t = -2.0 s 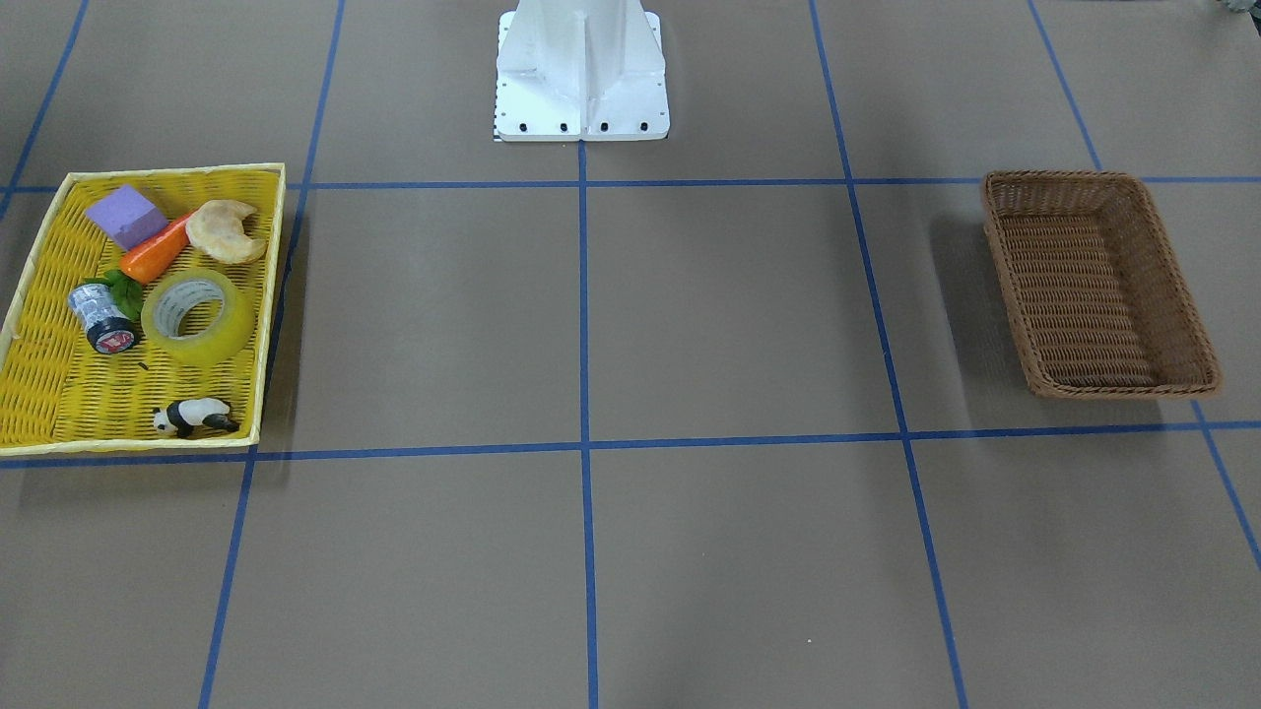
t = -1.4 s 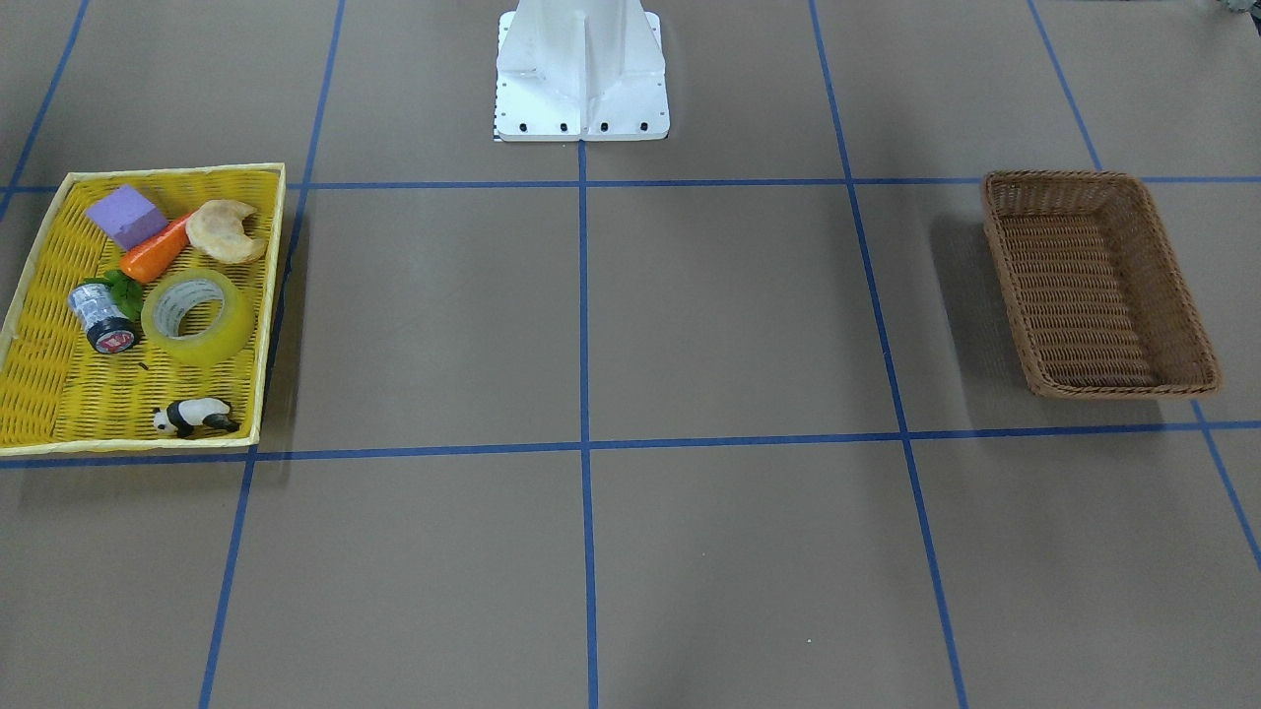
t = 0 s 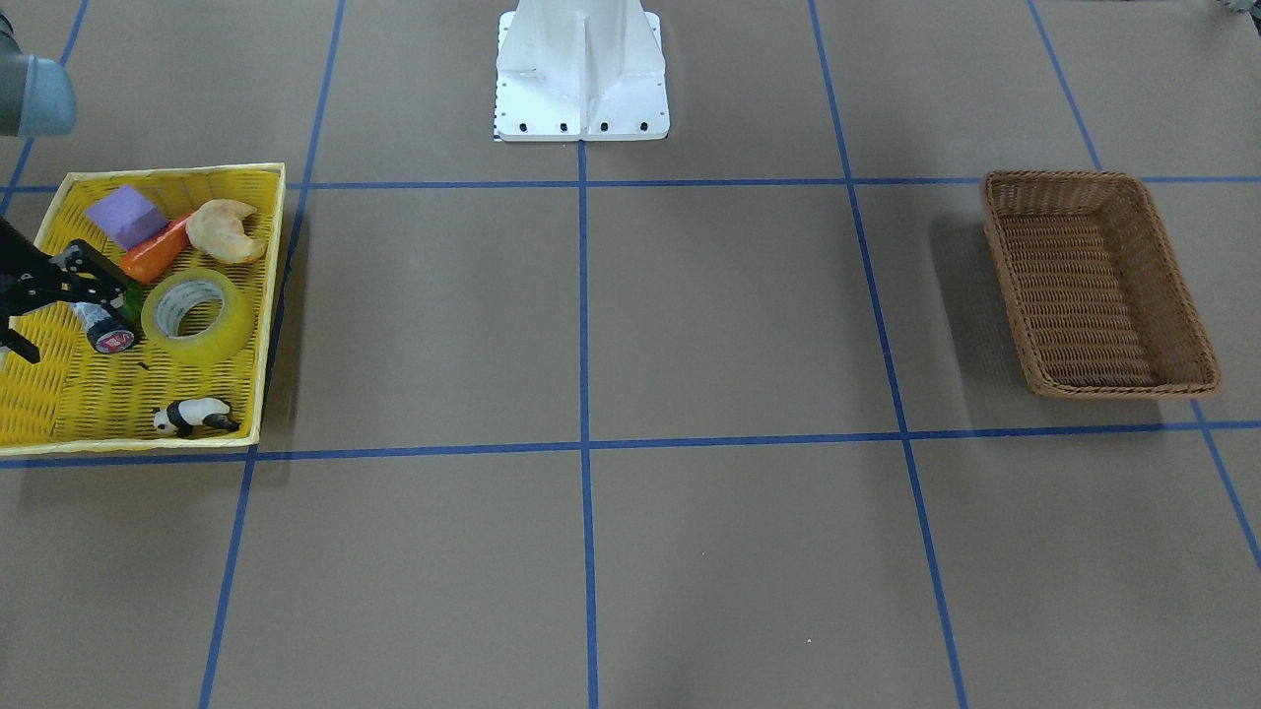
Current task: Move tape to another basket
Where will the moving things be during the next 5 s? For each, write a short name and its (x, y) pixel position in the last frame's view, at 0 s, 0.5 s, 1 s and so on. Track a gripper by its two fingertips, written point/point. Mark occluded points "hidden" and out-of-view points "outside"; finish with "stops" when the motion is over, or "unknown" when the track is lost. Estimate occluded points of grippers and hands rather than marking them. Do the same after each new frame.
yellow tape roll: (197, 315) (197, 315) (198, 313) (200, 311) (188, 305) (167, 301) (196, 315) (319, 305) (460, 291) (578, 272) (647, 240)
robot's left gripper: outside outside outside outside outside outside outside outside (1245, 304)/(1161, 249) (1041, 264)/(972, 200) (922, 244)/(860, 174)
robot's right gripper: (122, 323)/(39, 357) (156, 319)/(77, 351) (184, 315)/(123, 346) (180, 329)/(150, 345) (164, 325)/(148, 335) (121, 316)/(104, 327) (156, 334)/(137, 346) (271, 344)/(252, 354) (422, 329)/(404, 339) (561, 286)/(544, 296) (640, 254)/(624, 265)

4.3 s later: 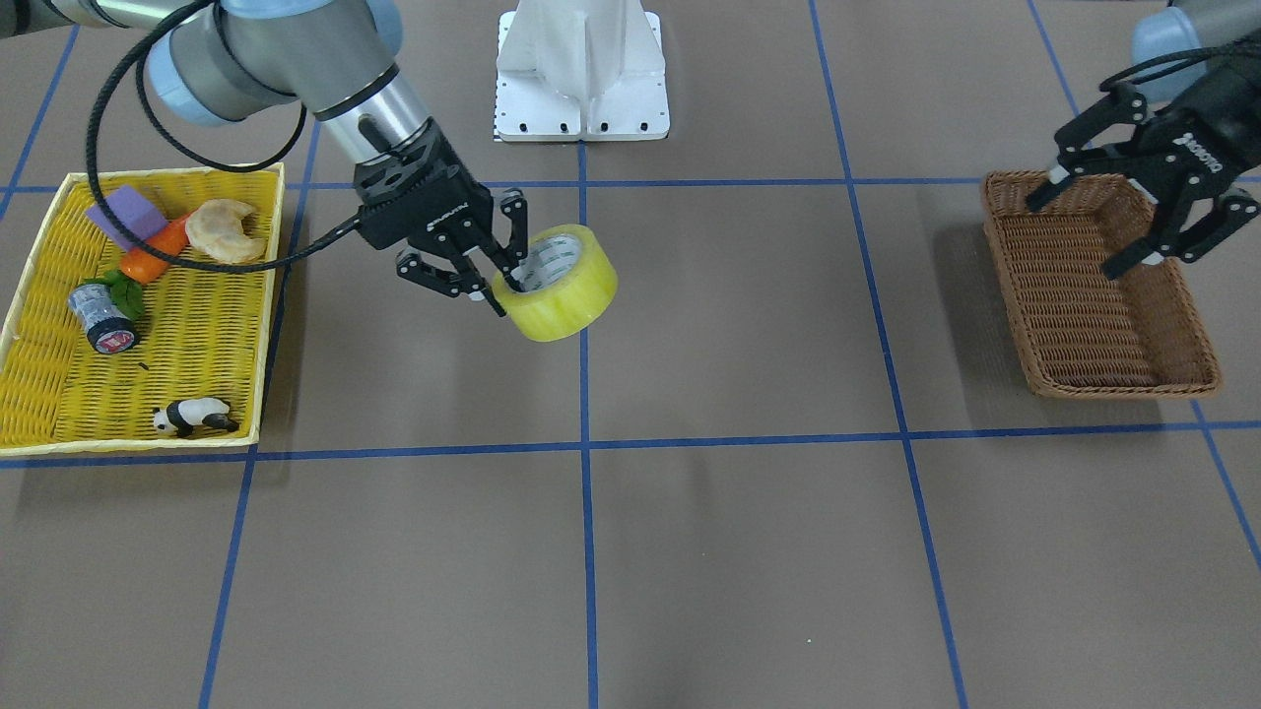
yellow tape roll: (556, 282) (625, 250) (695, 219) (745, 199) (767, 194) (772, 192) (776, 191) (778, 193) (777, 200) (784, 207) (790, 214)
robot's left gripper: (1106, 276)/(1033, 214) (942, 248)/(879, 180) (892, 238)/(832, 168) (864, 233)/(807, 162) (852, 229)/(796, 158) (842, 227)/(787, 156) (837, 227)/(783, 156) (824, 221)/(780, 165) (814, 215)/(782, 175) (816, 220)/(784, 181) (824, 231)/(792, 193)
robot's right gripper: (521, 303)/(503, 312) (620, 258)/(603, 269) (679, 241)/(663, 253) (720, 221)/(704, 234) (737, 218)/(720, 230) (742, 214)/(726, 227) (745, 213)/(728, 225) (750, 209)/(728, 226) (756, 181)/(689, 236) (726, 174)/(657, 231) (664, 201)/(595, 254)

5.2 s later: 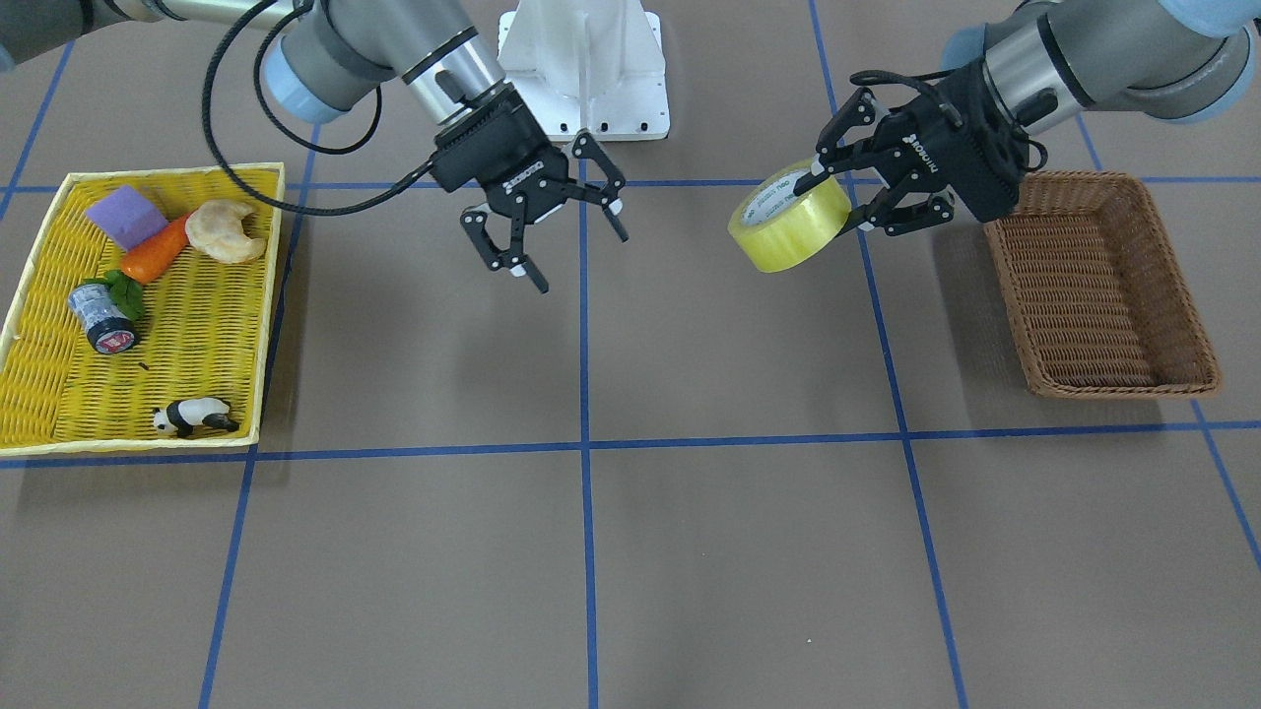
yellow tape roll: (792, 217) (903, 231) (1013, 246) (1105, 260) (1125, 268) (1144, 277) (1155, 288) (1161, 300) (1168, 312) stops
robot's left gripper: (829, 233)/(797, 196) (884, 247)/(852, 214) (1027, 261)/(993, 235) (1166, 273)/(1142, 254) (1196, 287)/(1177, 271) (1194, 287)/(1175, 271) (1199, 293)/(1173, 269) (1251, 318)/(1205, 285) outside outside outside
robot's right gripper: (620, 245)/(547, 291) (434, 367)/(342, 391) (226, 423)/(123, 448) (12, 411)/outside outside outside stops

